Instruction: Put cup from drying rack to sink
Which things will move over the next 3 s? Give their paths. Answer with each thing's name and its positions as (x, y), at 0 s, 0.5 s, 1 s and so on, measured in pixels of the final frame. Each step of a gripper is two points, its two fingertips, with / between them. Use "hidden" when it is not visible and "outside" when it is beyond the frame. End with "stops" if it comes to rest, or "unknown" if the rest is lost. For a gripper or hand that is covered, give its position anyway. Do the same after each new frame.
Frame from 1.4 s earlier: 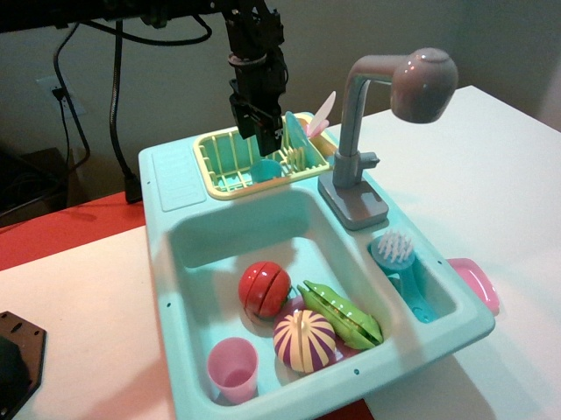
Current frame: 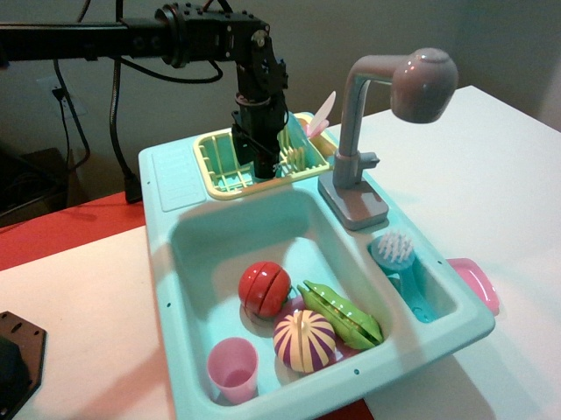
blue plastic cup: (266, 178) (264, 178) (266, 163) (276, 134) (292, 165) (287, 216) (273, 225)
black robot gripper: (266, 180)/(252, 166) (263, 180)/(256, 172) (266, 160)/(260, 153) (275, 125)/(268, 118) (291, 157)/(283, 149) (288, 212)/(280, 201) (274, 224)/(267, 212)

